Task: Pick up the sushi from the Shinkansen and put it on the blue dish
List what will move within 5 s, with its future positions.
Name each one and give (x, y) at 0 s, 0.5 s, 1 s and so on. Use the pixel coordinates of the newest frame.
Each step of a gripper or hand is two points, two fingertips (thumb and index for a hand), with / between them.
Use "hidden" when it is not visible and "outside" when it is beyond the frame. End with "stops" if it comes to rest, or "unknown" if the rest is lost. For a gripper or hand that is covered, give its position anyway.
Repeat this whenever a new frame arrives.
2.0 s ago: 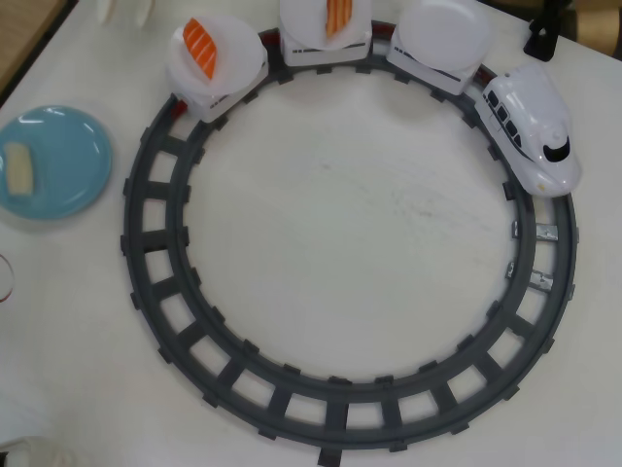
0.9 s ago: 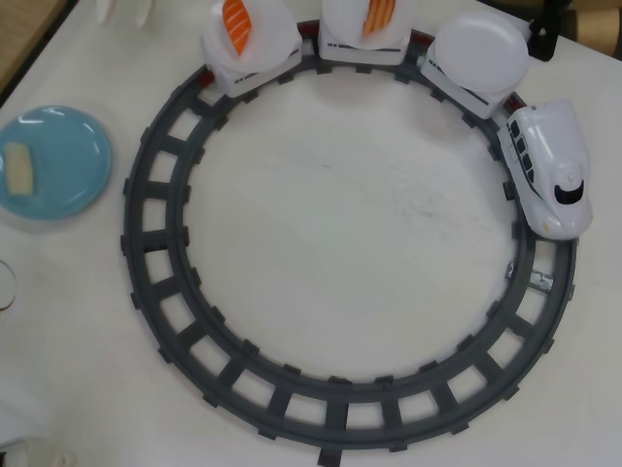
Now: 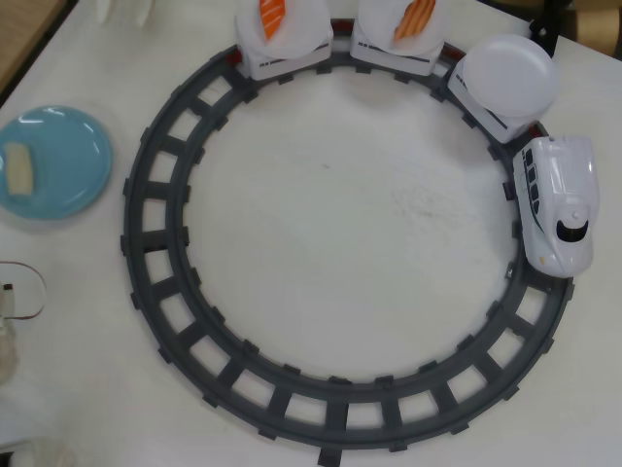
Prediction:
orange-brown ridged sushi: (416, 18) (434, 24) (452, 32) (469, 42) (484, 53) (500, 65) (514, 78) (528, 94) (538, 111) (548, 128) (557, 145)
white-striped salmon sushi: (272, 10) (292, 5) (312, 3) (333, 2) (353, 1) (373, 2) (394, 4) (415, 8) (434, 14) (453, 21) (472, 29)
white toy Shinkansen locomotive: (557, 205) (559, 225) (560, 244) (559, 264) (554, 282) (546, 301) (536, 320) (524, 337) (509, 351) (493, 365) (477, 378)
train car with white plate: (507, 85) (519, 98) (531, 115) (541, 132) (551, 151) (560, 169) (565, 188) (568, 207) (568, 227) (566, 247) (564, 267)
train car with white plate: (401, 26) (419, 32) (437, 40) (455, 48) (472, 58) (487, 70) (501, 82) (516, 97) (528, 113) (539, 130) (549, 147)
train car with white plate: (285, 25) (303, 21) (322, 19) (341, 18) (360, 18) (379, 20) (398, 25) (417, 31) (435, 38) (452, 48) (469, 57)
left gripper: (102, 23)/(140, 25) (102, 23)/(140, 25) (102, 23)/(140, 25) (95, 20)/(133, 22) (65, 8)/(103, 11) outside (0, 10)/(42, 44) (12, 54)/(53, 81) (36, 76)/(77, 91) (63, 64)/(105, 65) (90, 53)/(132, 39)

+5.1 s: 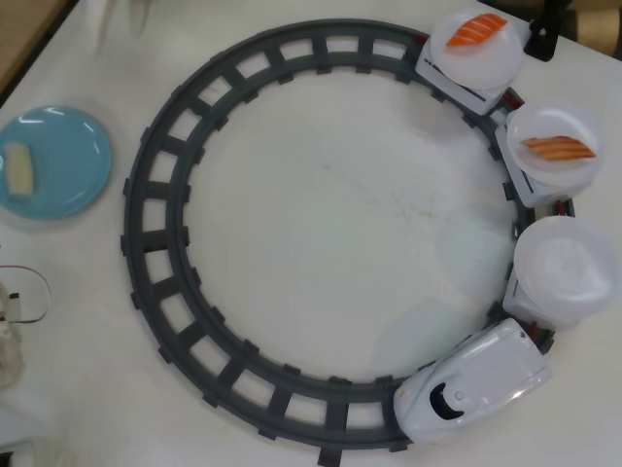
orange-brown ridged sushi: (559, 149) (564, 168) (569, 188) (570, 210) (569, 231) (564, 252) (560, 273) (552, 293) (542, 312) (529, 329) (514, 347)
white-striped salmon sushi: (476, 30) (493, 43) (510, 56) (526, 71) (540, 88) (552, 107) (565, 126) (574, 147) (580, 169) (585, 191) (587, 215)
white toy Shinkansen locomotive: (473, 380) (452, 391) (430, 400) (406, 406) (381, 410) (356, 410) (330, 410) (306, 406) (283, 400) (263, 391) (241, 378)
train car with white plate: (564, 271) (556, 291) (547, 310) (534, 329) (520, 346) (502, 361) (485, 376) (465, 387) (443, 397) (421, 404) (396, 409)
train car with white plate: (551, 151) (558, 169) (564, 188) (568, 209) (568, 229) (565, 251) (562, 272) (555, 292) (546, 313) (535, 330) (520, 348)
train car with white plate: (472, 58) (489, 71) (504, 84) (517, 98) (529, 114) (539, 132) (550, 151) (558, 171) (565, 191) (569, 210) (570, 231)
left gripper: (95, 51)/(137, 34) (116, 40)/(148, 31) (133, 32)/(157, 29) stops
human hand: outside outside outside outside outside outside outside outside (82, 104)/(56, 154) (49, 117)/(38, 151) (50, 122)/(44, 150)

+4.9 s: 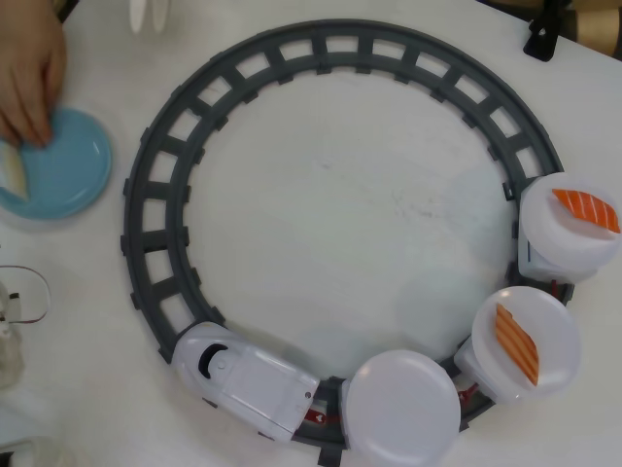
orange-brown ridged sushi: (517, 343) (500, 359) (479, 374) (457, 385) (435, 393) (411, 399) (387, 403) (362, 405) (338, 403) (316, 400) (295, 393)
white-striped salmon sushi: (587, 210) (586, 233) (583, 259) (577, 281) (570, 302) (559, 323) (546, 343) (531, 363) (511, 378) (488, 393) (465, 405)
white toy Shinkansen locomotive: (245, 380) (226, 368) (209, 350) (194, 334) (182, 315) (172, 295) (162, 274) (155, 253) (151, 232) (149, 209) (149, 189)
train car with white plate: (400, 409) (376, 412) (349, 411) (323, 407) (298, 402) (276, 393) (253, 383) (231, 371) (211, 353) (195, 335) (180, 317)
train car with white plate: (523, 344) (506, 360) (487, 375) (467, 387) (446, 396) (422, 403) (399, 409) (374, 412) (348, 411) (322, 407) (299, 402)
train car with white plate: (570, 227) (569, 248) (563, 271) (555, 292) (546, 311) (534, 329) (521, 346) (504, 362) (486, 376) (465, 387) (444, 397)
left gripper: (136, 33)/(159, 31) (135, 33)/(158, 31) (135, 33)/(158, 31) (135, 33)/(158, 31) (135, 33)/(158, 31) (115, 25)/(143, 25) (71, 11)/(113, 15) stops
right gripper: outside outside outside outside outside outside (233, 238)/(167, 284) (377, 360)/(306, 383) (374, 376)/(306, 394) (339, 385)/(290, 397) (310, 386)/(277, 393)
human hand: (49, 119)/(45, 144) (53, 135)/(41, 172) outside outside outside outside outside outside outside outside outside

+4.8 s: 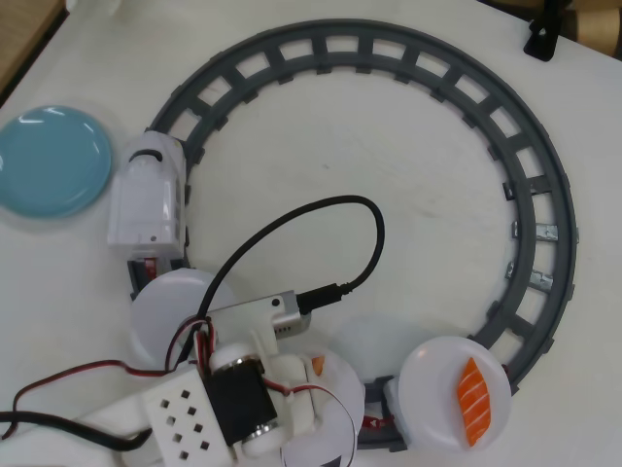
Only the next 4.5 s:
orange-brown ridged sushi: (301, 398) (287, 384) (252, 349) (123, 233) (69, 200) (17, 187) (13, 173) (23, 160) stops
cream white sushi: hidden hidden hidden hidden hidden hidden hidden (160, 153) (152, 159) (156, 138)
white-striped salmon sushi: (473, 402) (452, 410) (430, 418) (401, 424) (373, 426) (344, 425) (316, 420) (288, 413) (263, 401) (238, 389)
white toy Shinkansen locomotive: (148, 196) (150, 179) (153, 162) (160, 144) (168, 128) (181, 112) (194, 98) (208, 84) (224, 71) (241, 61)
train car with white plate: (185, 324) (174, 307) (163, 290) (154, 269) (148, 249) (144, 227) (143, 206) (144, 183) (149, 162) (155, 143)
train car with white plate: (307, 405) (287, 398) (266, 390) (241, 377) (222, 363) (203, 347) (187, 328) (172, 308) (161, 287) (152, 266)
train car with white plate: (452, 394) (432, 401) (411, 407) (385, 410) (360, 411) (334, 409) (308, 404) (283, 396) (260, 385) (239, 374)
right gripper: (316, 390)/(282, 398) (301, 379)/(269, 387) (266, 344)/(236, 354) (133, 220)/(111, 241) (73, 186)/(60, 212) (17, 174)/(11, 201) (13, 160)/(8, 186) (24, 146)/(18, 174) (11, 130)/(12, 170) outside

